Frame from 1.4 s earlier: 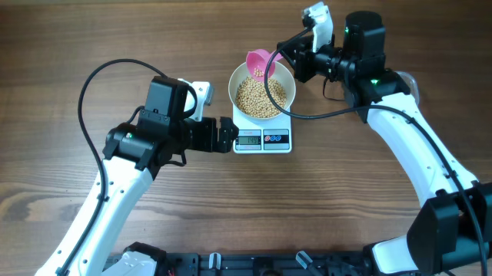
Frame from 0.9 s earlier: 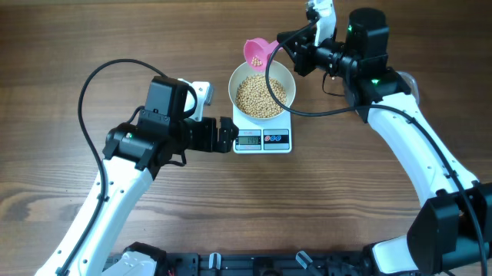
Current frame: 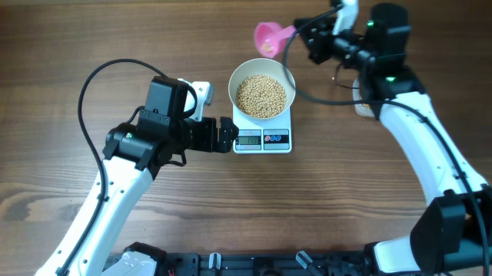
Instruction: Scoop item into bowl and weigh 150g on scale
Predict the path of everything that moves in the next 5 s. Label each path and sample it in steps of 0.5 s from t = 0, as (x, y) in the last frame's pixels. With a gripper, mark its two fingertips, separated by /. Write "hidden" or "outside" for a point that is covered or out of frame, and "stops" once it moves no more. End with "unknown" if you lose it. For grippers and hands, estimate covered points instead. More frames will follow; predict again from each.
pink plastic scoop: (277, 37) (320, 53) (364, 69) (399, 83) (399, 90) (400, 92) (402, 95) stops
robot's right gripper: (299, 22)/(300, 22) (356, 24)/(356, 24) (405, 44)/(405, 44) (425, 74)/(425, 74) (423, 73)/(423, 74) (417, 69)/(429, 81) (418, 59)/(443, 86) (434, 68)/(462, 99) (444, 90)/(476, 125) stops

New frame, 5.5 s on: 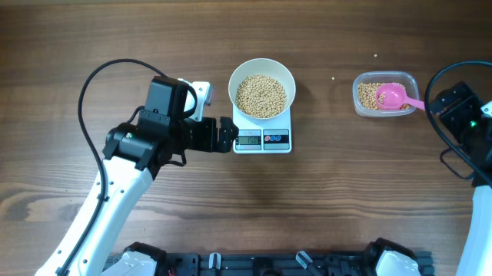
robot's right gripper: (442, 94)/(474, 128) (442, 94)/(474, 129) (442, 95)/(477, 129) (421, 120)/(455, 146) (400, 130)/(436, 146) (376, 135)/(411, 144) (372, 135)/(414, 140) (367, 137)/(407, 141) (365, 138)/(407, 140) (353, 142)/(396, 138) (353, 142)/(396, 138)

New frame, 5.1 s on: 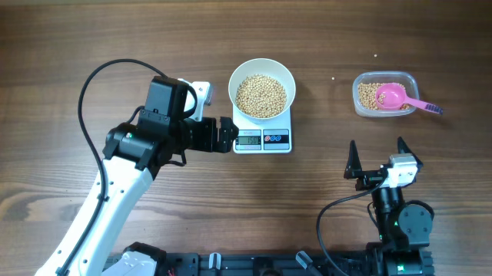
robot's left gripper: (202, 127)/(237, 131) (202, 127)/(237, 131) (202, 127)/(237, 131) (202, 127)/(237, 131) (202, 127)/(237, 131) (202, 127)/(237, 131) (202, 127)/(237, 131) (201, 129)/(237, 133) (185, 122)/(224, 128) (164, 125)/(203, 131) (136, 134)/(176, 134)

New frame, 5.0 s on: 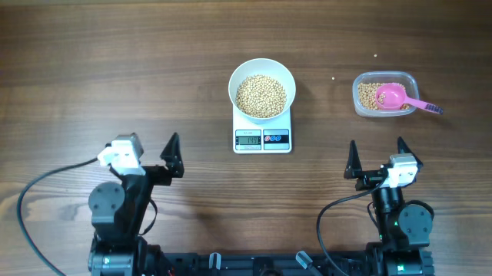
robot's left gripper: (136, 134)/(176, 134) (130, 141)/(170, 141) (130, 139)/(170, 141) (138, 144)/(177, 147) (143, 143)/(182, 150) (134, 146)/(173, 145) (129, 147)/(167, 144) stops

